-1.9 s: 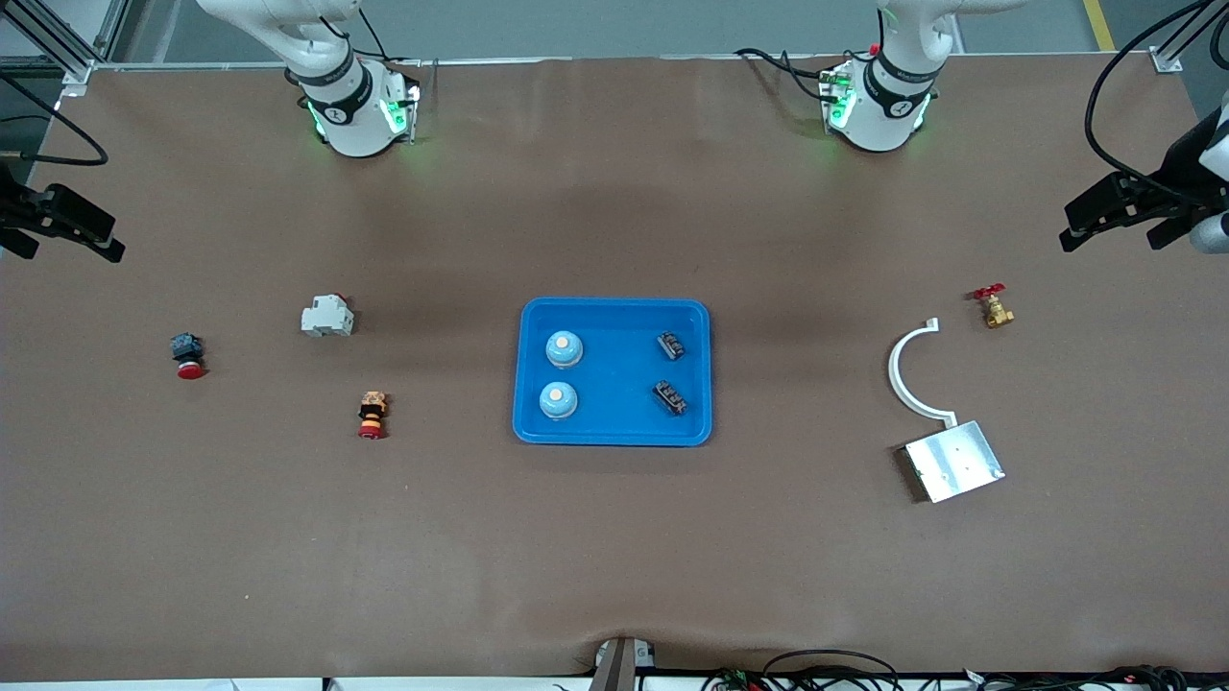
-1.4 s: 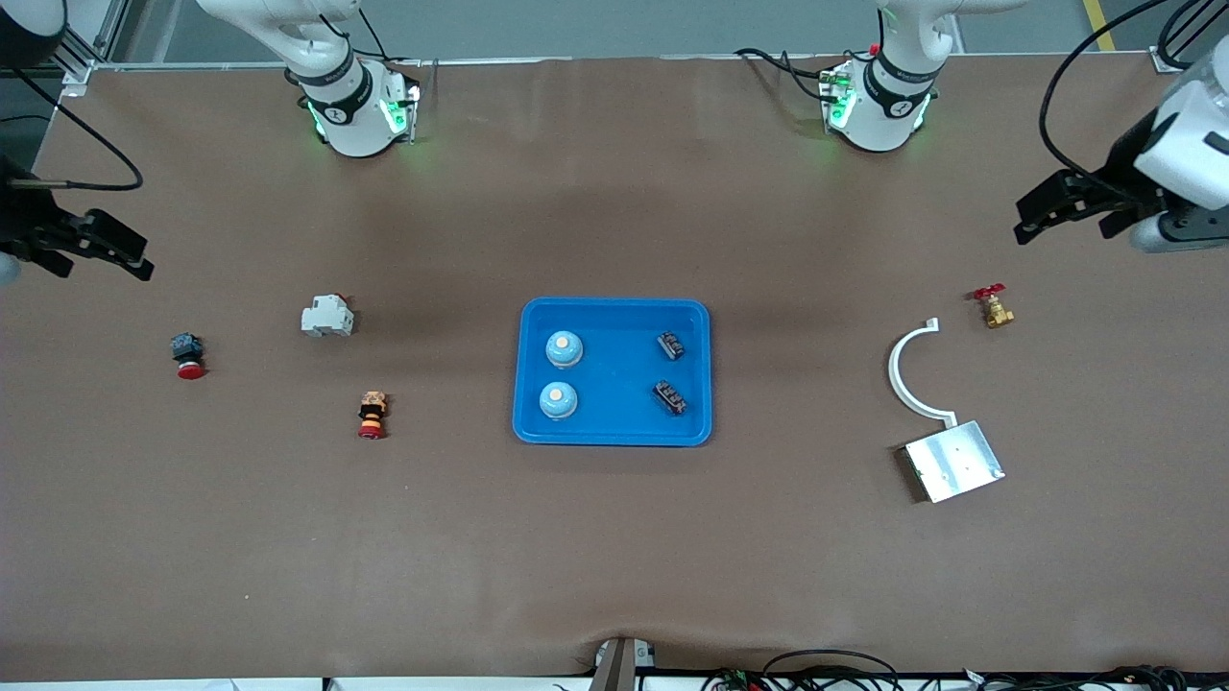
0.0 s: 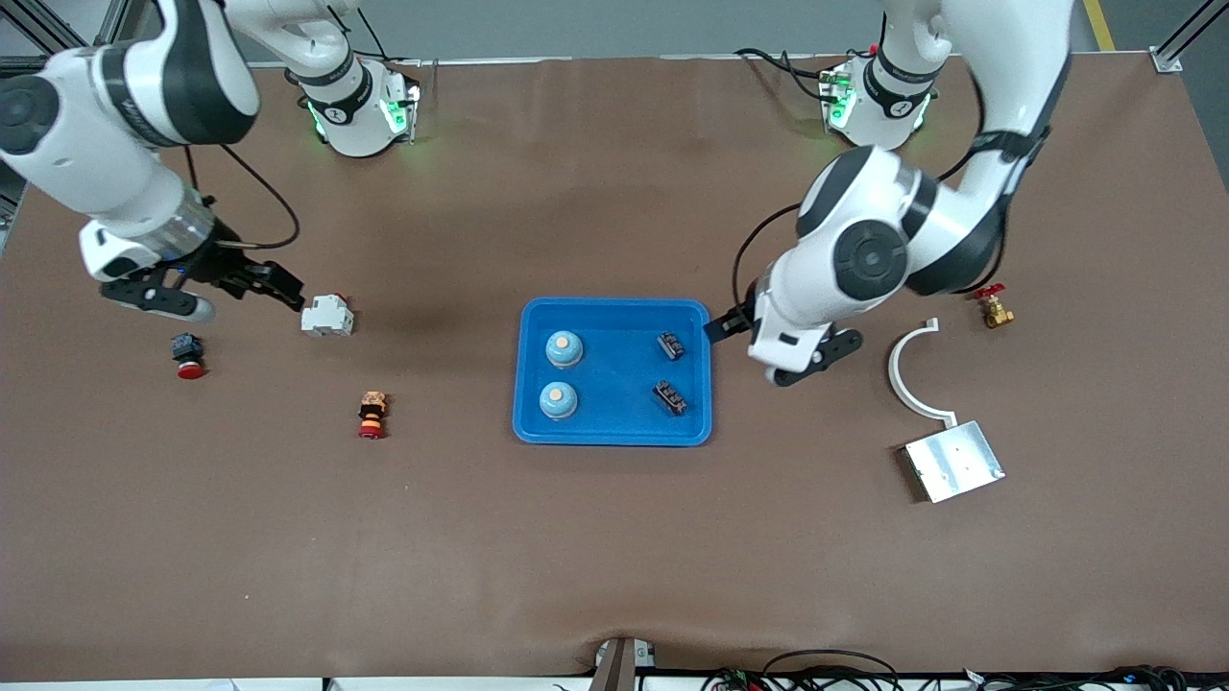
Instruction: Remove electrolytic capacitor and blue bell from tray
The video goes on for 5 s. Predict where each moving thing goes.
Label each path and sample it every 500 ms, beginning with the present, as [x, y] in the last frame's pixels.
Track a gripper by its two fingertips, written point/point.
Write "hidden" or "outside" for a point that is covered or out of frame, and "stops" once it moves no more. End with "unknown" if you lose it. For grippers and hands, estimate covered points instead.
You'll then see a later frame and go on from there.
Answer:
robot's left gripper: [719, 329]/[770, 303] [674, 358]/[718, 330] [656, 378]/[694, 346] [653, 374]/[689, 343] [645, 366]/[680, 334] [645, 365]/[681, 333] [650, 363]/[674, 338] [656, 359]/[668, 346] [674, 365]/[687, 352] [720, 354]/[737, 344] [788, 367]/[806, 359]
robot's right gripper: [244, 294]/[298, 306] [321, 292]/[370, 311] [400, 309]/[444, 332] [463, 331]/[505, 357] [504, 355]/[544, 383] [519, 372]/[558, 402] [532, 371]/[569, 401] [541, 371]/[577, 402] [545, 377]/[580, 408] stops

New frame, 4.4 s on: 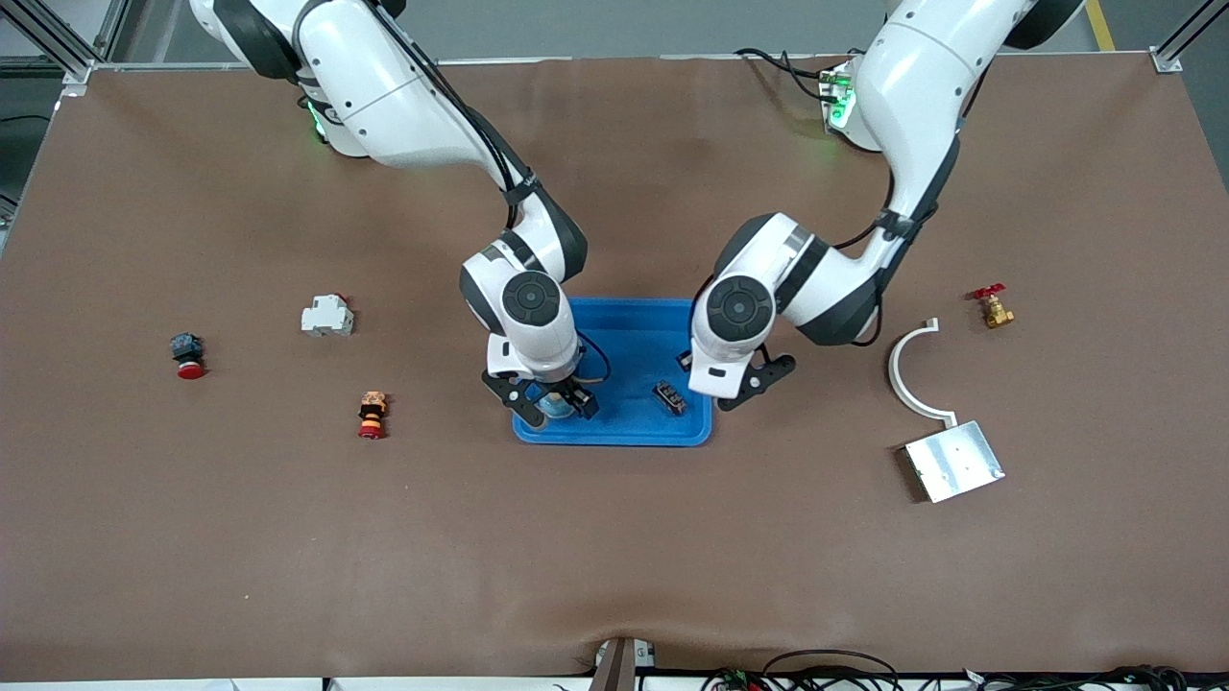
blue bell: [557, 399] [557, 399] [557, 399] [557, 399] hidden hidden hidden [384, 407] [332, 415] [288, 418] [278, 419]
robot's left gripper: [703, 354]/[720, 343] [774, 362]/[792, 354] [837, 363]/[856, 357] [907, 358]/[926, 355] [942, 371]/[962, 370] [936, 379]/[955, 378] [936, 377]/[955, 376] [933, 376]/[953, 375] [925, 373]/[973, 370] [930, 356]/[985, 351] [889, 349]/[946, 335]
robot's right gripper: [546, 380]/[581, 411] [544, 385]/[580, 416] [540, 386]/[577, 416] [542, 392]/[572, 417] [540, 391]/[566, 413] [519, 385]/[546, 408] [458, 397]/[491, 413] [373, 410]/[411, 420] [312, 418]/[349, 421] [267, 422]/[303, 421] [259, 428]/[293, 424]

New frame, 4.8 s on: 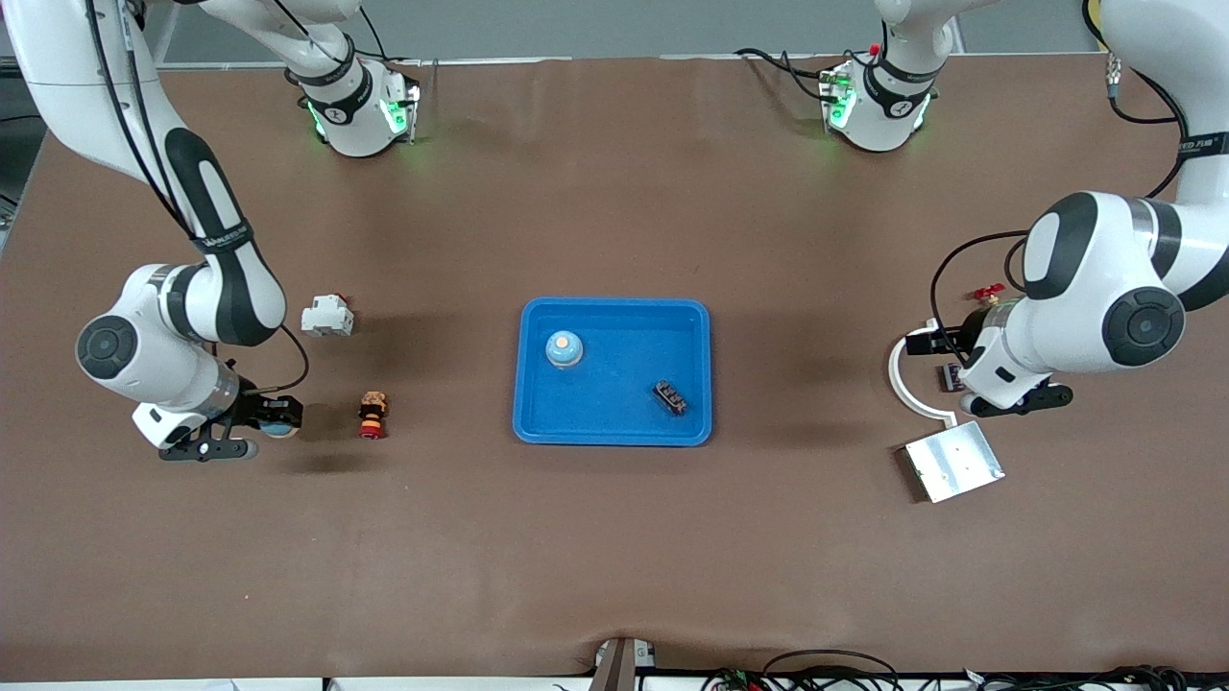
robot's left gripper: [913, 344]/[971, 335] [828, 358]/[881, 331] [722, 384]/[764, 345] [678, 420]/[710, 379] [658, 434]/[687, 395] [655, 432]/[683, 393] [650, 427]/[679, 389] [655, 426]/[684, 388] [660, 422]/[680, 394] [668, 417]/[678, 404] [683, 420]/[694, 405]
robot's right gripper: [260, 424]/[295, 422] [261, 430]/[295, 427] [268, 432]/[301, 429] [269, 431]/[302, 428] [272, 430]/[305, 427] [263, 429]/[311, 425] [261, 432]/[309, 428] [271, 421]/[319, 421] [251, 379]/[303, 387] [319, 328]/[373, 343] [414, 286]/[467, 306]

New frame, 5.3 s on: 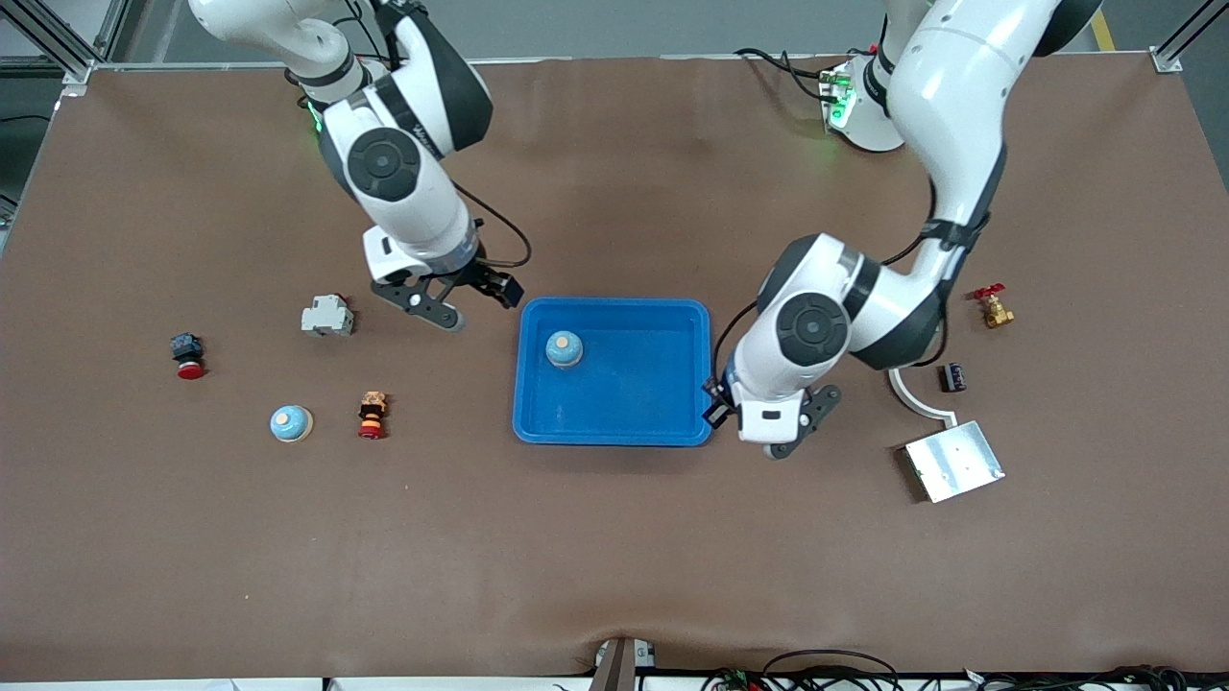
blue bell: [563, 347] [563, 347] [563, 347] [563, 347] [563, 347] [563, 347] [563, 347] [563, 347] [562, 348] [556, 351] [519, 353]
black electrolytic capacitor: [718, 393] [798, 367] [874, 365] [872, 372] [871, 380] [869, 386] [867, 390] stops
robot's left gripper: [721, 409]/[734, 395] [793, 382]/[811, 373] [864, 382]/[885, 376] [885, 388]/[905, 385] [865, 397]/[884, 395] [858, 397]/[877, 396] [858, 401]/[877, 399] stops
robot's right gripper: [459, 278]/[509, 301] [515, 283]/[560, 309] [537, 295]/[579, 321] [543, 310]/[583, 334] [538, 325]/[577, 350] [536, 335]/[574, 361] [540, 336]/[577, 362] [544, 339]/[579, 363] [549, 345]/[575, 363] [545, 345]/[571, 364] [501, 345]/[530, 364]

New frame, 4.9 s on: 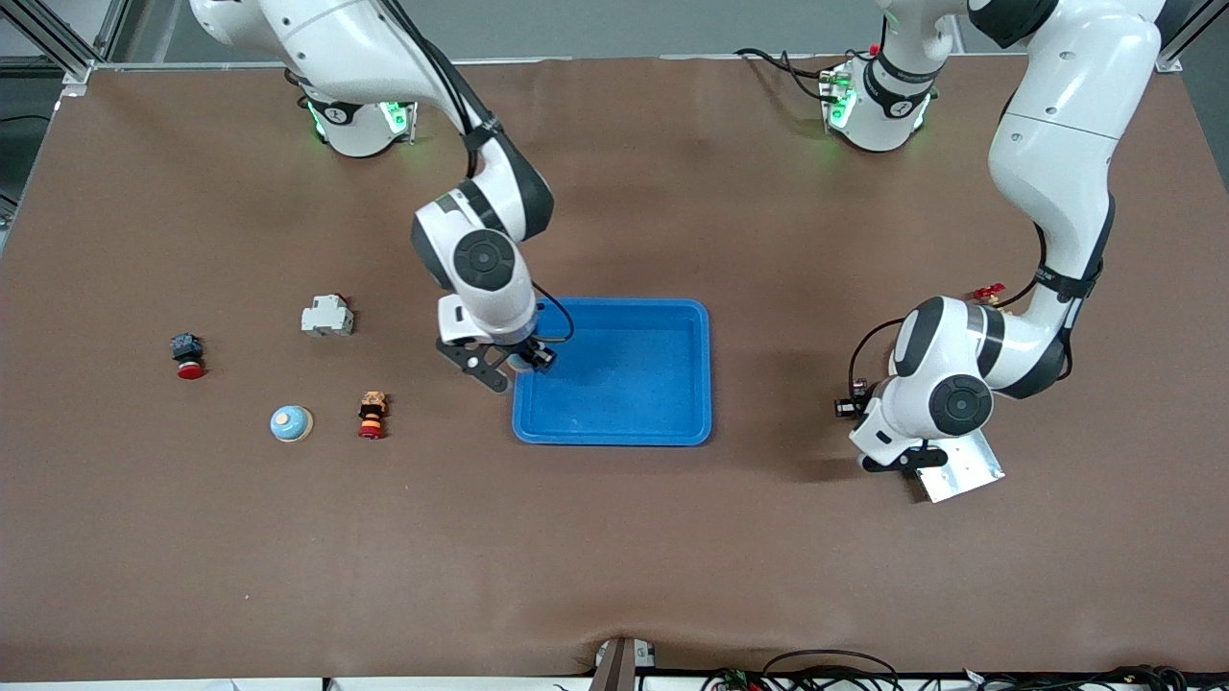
blue bell: [526, 353] [456, 347] [383, 337] [317, 323] [239, 308] [189, 304] [194, 314] [210, 322] [212, 327] [217, 328] [222, 330]
robot's left gripper: [852, 406]/[870, 404] [846, 406]/[876, 403] [839, 408]/[889, 403] [865, 409]/[916, 402] [904, 388]/[958, 382] [985, 341]/[1043, 338] [1003, 302]/[1065, 295] [1018, 279]/[1084, 270] [1044, 271]/[1115, 262] stops
robot's right gripper: [508, 345]/[537, 365] [440, 342]/[474, 359] [355, 339]/[392, 350] [303, 322]/[341, 328] [219, 313]/[257, 313] [173, 310]/[210, 307] [181, 322]/[217, 318] [193, 330]/[225, 325] [196, 332]/[228, 328] [201, 336]/[233, 332] [205, 336]/[237, 333]

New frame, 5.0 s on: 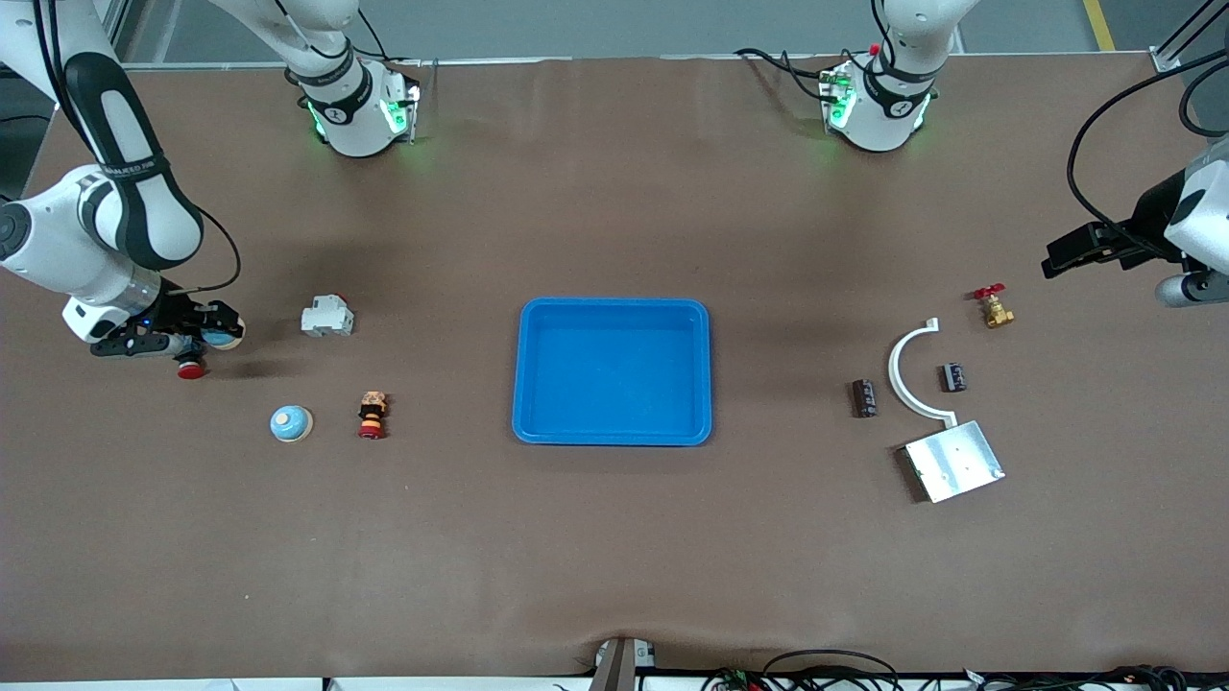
blue bell: [223, 330] [228, 330] [235, 330] [241, 330] stops
robot's left gripper: [1047, 272]/[1118, 264] [1047, 272]/[1118, 264] [1038, 271]/[1110, 264] [1045, 270]/[1116, 263] [1049, 269]/[1119, 261] [1048, 270]/[1118, 262] [1024, 266]/[1097, 262] [1034, 255]/[1112, 254] [1055, 250]/[1135, 249] [1039, 245]/[1117, 244] [1039, 240]/[1117, 239]
robot's right gripper: [206, 336]/[238, 333] [210, 336]/[242, 333] [218, 336]/[249, 333] [225, 335]/[255, 333] [228, 335]/[258, 333] [229, 335]/[259, 333] [223, 334]/[265, 332] [226, 340]/[269, 336] [208, 345]/[253, 339] [197, 335]/[247, 335] [141, 342]/[200, 340]

